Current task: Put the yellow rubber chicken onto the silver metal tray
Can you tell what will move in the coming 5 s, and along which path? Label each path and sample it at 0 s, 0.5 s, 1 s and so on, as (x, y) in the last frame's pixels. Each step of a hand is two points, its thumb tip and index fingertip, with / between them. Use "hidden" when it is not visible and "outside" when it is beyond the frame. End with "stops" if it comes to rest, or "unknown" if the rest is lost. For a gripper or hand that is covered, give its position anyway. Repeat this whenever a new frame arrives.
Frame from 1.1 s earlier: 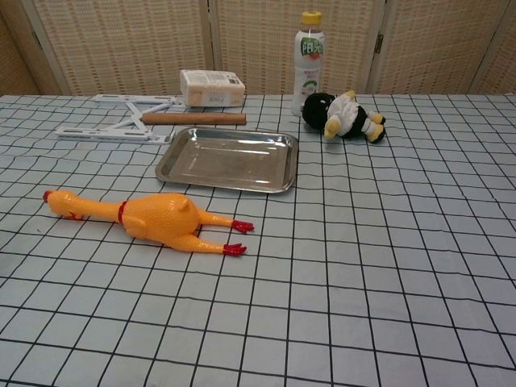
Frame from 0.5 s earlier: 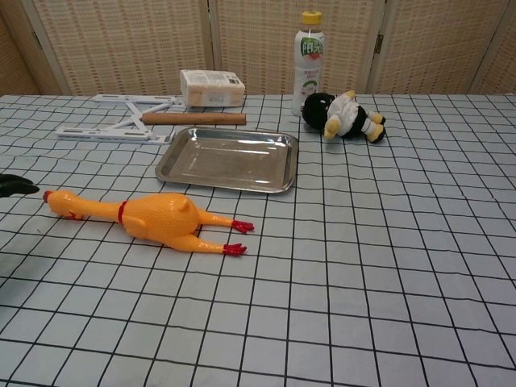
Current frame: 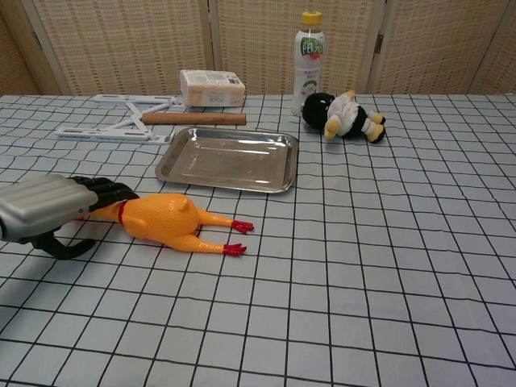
yellow rubber chicken: (152, 219) (153, 209) (171, 208) (190, 195) (191, 190) (195, 191) (200, 191) (201, 195) (199, 198) (196, 198) (215, 187)
left robot hand: (95, 241)/(139, 197) (107, 212)/(132, 193) (123, 206)/(145, 189) (139, 195)/(163, 176) (137, 189)/(162, 171) (140, 192)/(166, 173) (143, 191)/(168, 173) (145, 191)/(170, 174) (143, 192)/(168, 175) (136, 190)/(162, 174) (164, 180)/(184, 166)
right robot hand: outside outside (460, 252)/(395, 134) (308, 246)/(263, 135) (228, 240)/(201, 153) (229, 238)/(204, 157) (243, 243)/(211, 151) (243, 255)/(205, 154) (243, 253)/(210, 155) (273, 255)/(222, 132) (469, 235)/(412, 115)

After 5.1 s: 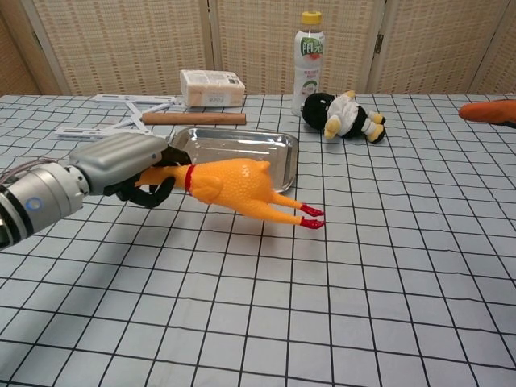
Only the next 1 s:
yellow rubber chicken: (219, 184) (239, 156) (242, 151)
left robot hand: (172, 178)/(190, 164) (198, 155)/(212, 140) (206, 158)/(224, 128)
right robot hand: (514, 230)/(460, 112) (514, 246)/(485, 132) (514, 253)/(493, 140)

